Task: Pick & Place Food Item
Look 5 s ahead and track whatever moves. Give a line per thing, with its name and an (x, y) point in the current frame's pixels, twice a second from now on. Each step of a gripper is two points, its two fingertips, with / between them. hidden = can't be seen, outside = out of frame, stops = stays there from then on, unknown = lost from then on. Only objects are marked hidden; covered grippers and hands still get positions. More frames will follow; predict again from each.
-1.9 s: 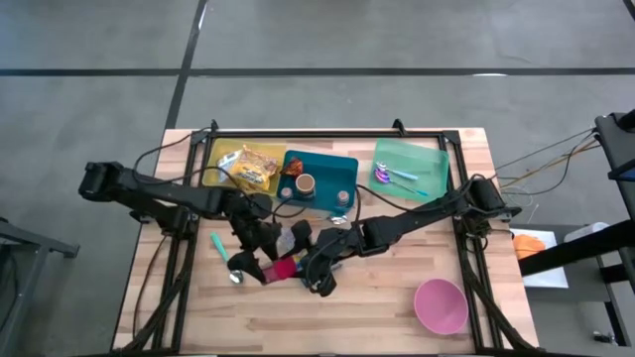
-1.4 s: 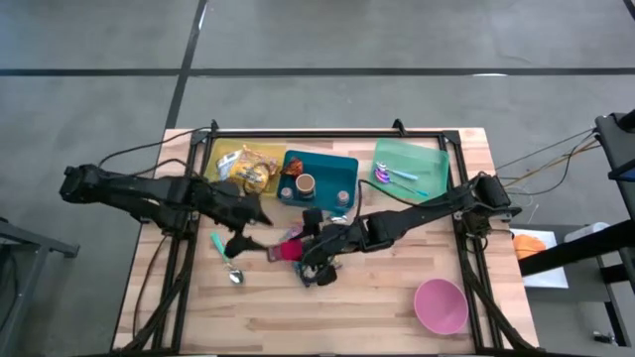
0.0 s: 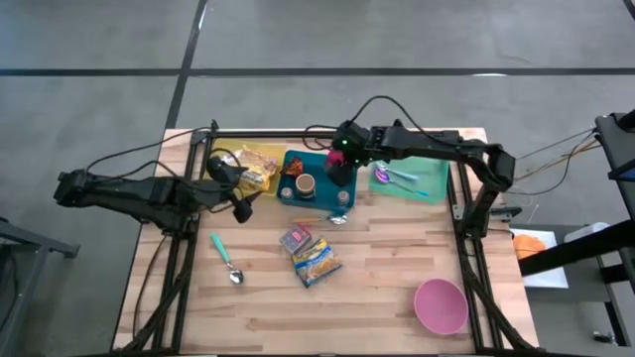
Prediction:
pink carton: (335, 161) (330, 163) (324, 165) (321, 167) (323, 170) stops
robot's left gripper: (249, 168)/(263, 190) (244, 168)/(258, 190) (245, 167)/(259, 189) (245, 167)/(259, 190) (245, 168)/(259, 190) (247, 168)/(261, 190) (261, 186)/(266, 211) stops
robot's right gripper: (335, 166)/(343, 156) (332, 168)/(339, 159) (322, 170)/(327, 160) (322, 174)/(327, 161) (321, 173)/(327, 161) (327, 179)/(332, 165) (336, 209)/(336, 192) (329, 229)/(327, 213) (324, 237)/(321, 221) (322, 228)/(321, 213) (323, 228)/(321, 213)

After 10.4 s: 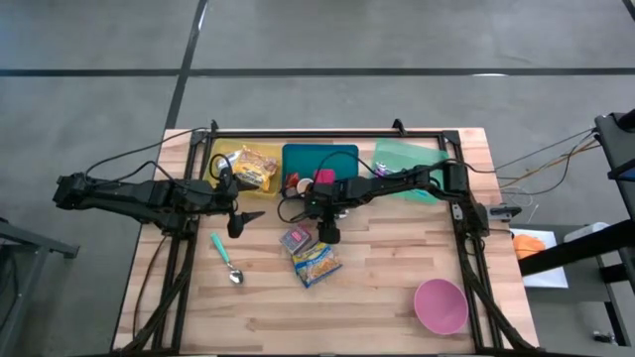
robot's right gripper: (321, 228)/(321, 217) (325, 227)/(325, 216) (326, 223)/(326, 211) (331, 234)/(330, 222) (329, 230)/(328, 218) (334, 217)/(330, 206) (334, 199)/(334, 196) (333, 193)/(333, 192) (336, 217)/(334, 208) stops

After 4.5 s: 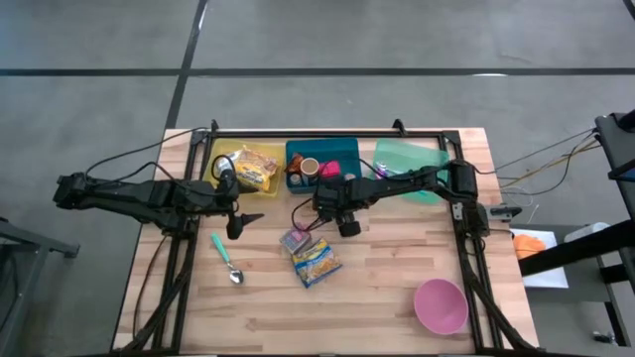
wooden-handled spoon: hidden hidden (330, 207) (333, 204) (336, 196) (355, 185) (384, 174) (401, 170) (399, 176) stops
robot's right gripper: (338, 215)/(335, 204) (339, 216)/(336, 206) (340, 215)/(340, 215) (341, 219)/(341, 219) (339, 207)/(339, 207) (372, 179)/(372, 178) (406, 158)/(406, 158) (413, 171)/(414, 171) (411, 180)/(411, 180) (410, 183)/(410, 183) (407, 186)/(407, 186)

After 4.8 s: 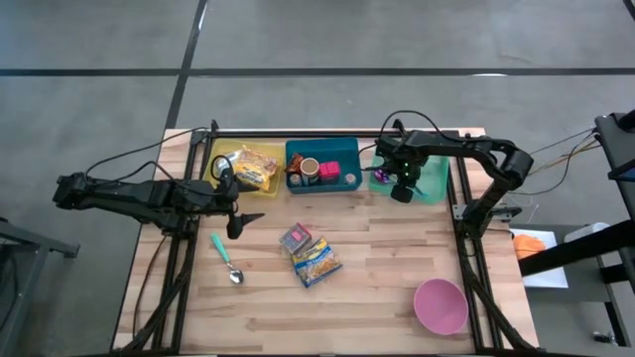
robot's left gripper: (260, 189)/(264, 214) (260, 189)/(264, 214) (260, 189)/(264, 214) (260, 189)/(264, 214) (260, 189)/(264, 214) (260, 189)/(264, 214) (270, 195)/(273, 218) (282, 229)/(281, 251) (287, 243)/(283, 268) (300, 257)/(290, 281) (304, 250)/(295, 270)
robot's right gripper: (407, 186)/(407, 186) (406, 186)/(406, 186) (405, 185)/(405, 185) (402, 189)/(406, 182) (402, 191)/(407, 180) (403, 182)/(410, 171) (395, 193)/(403, 182) (372, 205)/(378, 192) (361, 212)/(365, 199) stops

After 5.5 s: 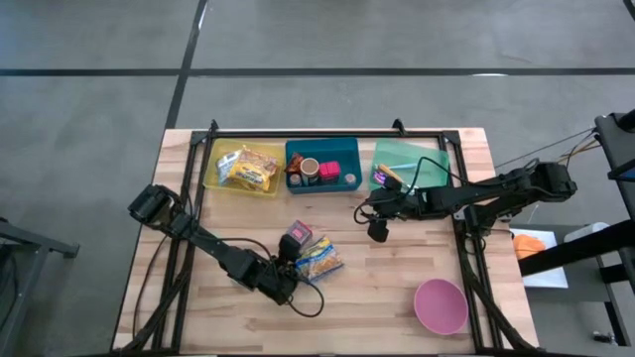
blue and yellow snack bag: (317, 261) (319, 260) (323, 257) (316, 264) (315, 266) (315, 266) (316, 265) (317, 265) (317, 264) (316, 264) (313, 247)
robot's left gripper: (302, 255)/(297, 265) (300, 263)/(300, 263) (304, 261)/(303, 261) (306, 249)/(306, 249) (298, 260)/(297, 265) (303, 261)/(295, 283) (309, 254)/(301, 274) (307, 262)/(303, 273) (305, 267)/(305, 268) (307, 266)/(307, 266) (303, 248)/(303, 248)

